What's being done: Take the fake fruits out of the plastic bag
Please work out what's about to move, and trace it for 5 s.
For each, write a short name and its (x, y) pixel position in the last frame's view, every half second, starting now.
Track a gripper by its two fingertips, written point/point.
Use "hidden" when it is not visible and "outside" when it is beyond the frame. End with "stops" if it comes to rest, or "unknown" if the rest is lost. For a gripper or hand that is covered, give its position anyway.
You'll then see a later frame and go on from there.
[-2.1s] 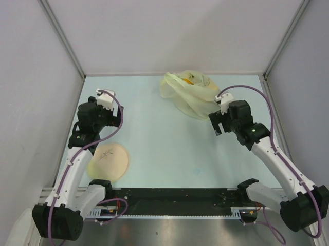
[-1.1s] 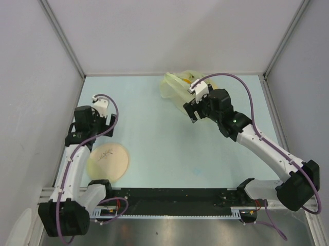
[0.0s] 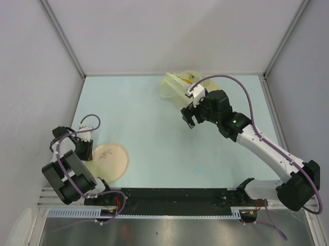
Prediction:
round cream and green plate: (107, 162) (124, 161) (150, 156) (166, 161) (173, 164) stops
robot's left gripper: (87, 158)/(92, 159) (109, 150)/(109, 150) (139, 143)/(139, 143) (159, 143)/(162, 146) (135, 106)/(147, 112) (128, 110)/(141, 114) (131, 97)/(144, 99) (136, 86)/(149, 88) (141, 84)/(155, 89) (144, 87)/(156, 93) (143, 85)/(155, 92)
robot's right gripper: (183, 117)/(196, 104) (185, 117)/(198, 104) (193, 115)/(207, 103) (200, 109)/(216, 99) (170, 94)/(182, 84) (165, 79)/(177, 71) (171, 88)/(177, 82) (175, 98)/(175, 98) (183, 113)/(183, 113) (189, 109)/(189, 109) (192, 111)/(192, 111)

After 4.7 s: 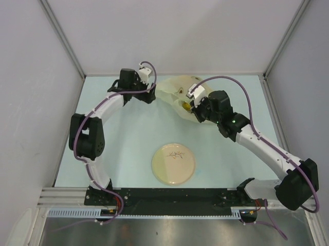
pale yellow plastic bag: (188, 97) (188, 97) (183, 97) (164, 96) (155, 107) stops
yellow banana bunch: (189, 106) (190, 106) hidden hidden (160, 113) (166, 115) (166, 115) (166, 114) (165, 112) (159, 112) (161, 127)
orange fruit: hidden hidden (184, 99) (159, 101) (146, 116) (147, 121) stops
robot's left gripper: (143, 91)/(155, 98) (146, 83)/(156, 89) (147, 83)/(147, 83) (133, 30)/(133, 30) (133, 108)/(133, 108) (133, 107)/(133, 107) (133, 104)/(133, 104) (135, 104)/(135, 104) (136, 104)/(136, 104) (135, 103)/(135, 103) (132, 100)/(132, 100)
robot's right gripper: (191, 110)/(191, 110) (193, 110)/(193, 110) (192, 93)/(192, 93) (195, 42)/(195, 42) (188, 96)/(197, 88) (174, 95)/(180, 87) (157, 123)/(162, 117) (167, 110)/(178, 106) (164, 109)/(171, 107) (164, 109)/(167, 107) (159, 114)/(162, 110)

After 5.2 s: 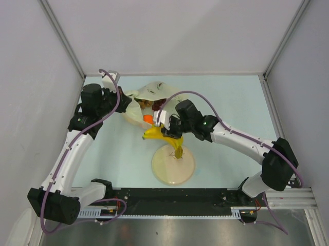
pale yellow plastic bag: (155, 106) (156, 106) (157, 107) (157, 107) (157, 107) (156, 107) (153, 106) (151, 106) (150, 109) (149, 110) (148, 110)
yellow banana bunch: (166, 139) (171, 144) (168, 152) (165, 156) (163, 156) (163, 154) stops
robot's left gripper: (131, 99)/(131, 99) (131, 99)/(131, 99) (130, 99)/(130, 99) (129, 101)/(129, 101) (128, 103)/(128, 103) (126, 104)/(126, 104) (125, 106)/(125, 106) (122, 108)/(122, 108) (109, 119)/(109, 119) (111, 127)/(111, 127) (114, 126)/(114, 126)
robot's right gripper: (164, 134)/(165, 129) (170, 144)/(167, 140) (166, 153)/(163, 150) (164, 157)/(161, 154) (163, 158)/(158, 156) (167, 158)/(152, 150) (166, 135)/(158, 119) (146, 113)/(147, 109) (141, 127)/(148, 116) (143, 121)/(153, 109) (143, 124)/(151, 115)

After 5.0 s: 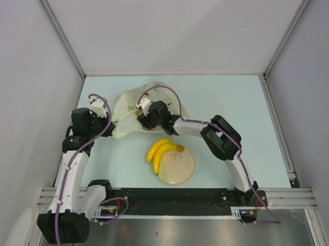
orange fruit: (147, 123) (149, 115) (162, 128) (181, 150) (190, 158) (189, 159) (176, 162) (165, 164) (162, 157) (166, 149) (168, 161)
robot's left gripper: (114, 125)/(114, 125) (116, 121)/(116, 121) (118, 119)/(118, 119) (120, 118)/(120, 118) (123, 118)/(123, 118) (122, 119)/(122, 119) (123, 119)/(123, 119) (123, 119)/(123, 119) (123, 120)/(123, 120) (122, 120)/(122, 120) (123, 123)/(123, 123)
robot's right gripper: (144, 123)/(151, 115) (147, 117)/(154, 106) (161, 133)/(165, 120) (184, 158)/(185, 143) (190, 163)/(192, 149) (189, 163)/(190, 149) (175, 168)/(175, 154) (166, 172)/(166, 158) (164, 167)/(164, 153) (166, 154)/(167, 139) (169, 169)/(168, 155)

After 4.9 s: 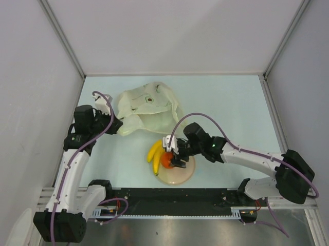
pale yellow plastic bag: (150, 109) (150, 109) (150, 109) (149, 111) (145, 113) (141, 116) (142, 114) (144, 112) (149, 112) stops
yellow bell pepper: hidden hidden hidden (131, 120) (132, 122) (132, 126) (134, 125) (149, 130) (176, 145) (190, 158) (188, 156)
robot's left gripper: (122, 123)/(122, 123) (123, 124)/(123, 124) (122, 123)/(122, 123) (121, 125)/(121, 125) (117, 131)/(117, 131) (112, 139)/(112, 139) (112, 139)/(112, 139) (116, 127)/(116, 127) (125, 120)/(125, 120) (126, 122)/(126, 122) (126, 123)/(126, 123)
robot's right gripper: (169, 165)/(168, 151) (166, 170)/(165, 153) (170, 160)/(171, 140) (151, 119)/(154, 113) (134, 125)/(143, 116) (127, 127)/(138, 117) (133, 126)/(138, 118) (147, 131)/(148, 119) (178, 146)/(177, 134) (195, 166)/(194, 154) (190, 162)/(192, 151)

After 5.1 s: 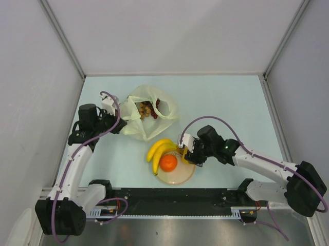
pale yellow plastic bag: (149, 112) (149, 113) (149, 113) (149, 113) (148, 113) (147, 112) (146, 111) (162, 105) (194, 105) (203, 113) (203, 112)
dark red grape bunch: (152, 108) (152, 108) (152, 108) (152, 108) (152, 108) (152, 109) (151, 109) (164, 102) (195, 106) (204, 118) (202, 117)
tan berry cluster with green leaves: (144, 111) (144, 111) (144, 111) (144, 111) (143, 111) (142, 111) (142, 111) (146, 109) hidden (199, 122) (197, 121)
robot's left gripper: (126, 123)/(126, 123) (127, 124)/(127, 124) (127, 124)/(127, 124) (127, 125)/(127, 125) (127, 126)/(127, 126) (122, 122)/(122, 122) (122, 122)/(122, 122) (151, 85)/(151, 85) (180, 106)/(180, 106) (172, 122)/(172, 122) (169, 129)/(169, 129)
robot's right gripper: (189, 162)/(191, 151) (186, 161)/(187, 150) (184, 161)/(186, 150) (181, 162)/(186, 147) (182, 159)/(188, 141) (165, 122)/(176, 106) (161, 119)/(165, 108) (210, 67)/(210, 67) (242, 83)/(242, 83) (235, 89)/(252, 83) (196, 110)/(198, 107)

